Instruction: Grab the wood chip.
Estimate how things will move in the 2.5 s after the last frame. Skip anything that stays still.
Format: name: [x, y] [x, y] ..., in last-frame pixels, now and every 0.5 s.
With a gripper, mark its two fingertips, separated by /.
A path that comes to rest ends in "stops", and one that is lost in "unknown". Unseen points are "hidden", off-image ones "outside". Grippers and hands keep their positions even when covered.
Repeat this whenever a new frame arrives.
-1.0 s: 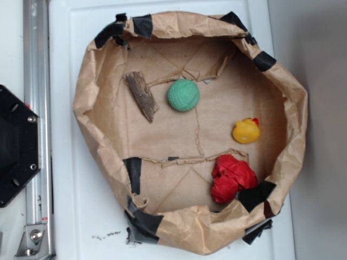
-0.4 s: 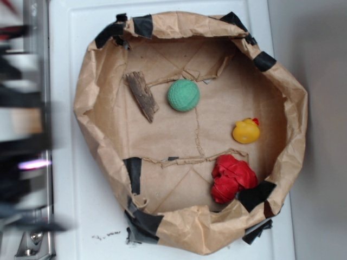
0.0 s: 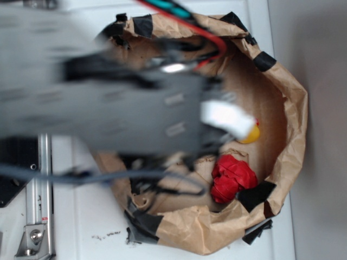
black robot gripper: [155, 92]/[155, 133] [145, 94]/[157, 117] [135, 97]/[160, 101] [128, 99]/[162, 88] [129, 99]/[160, 89] [130, 100]/[158, 90]

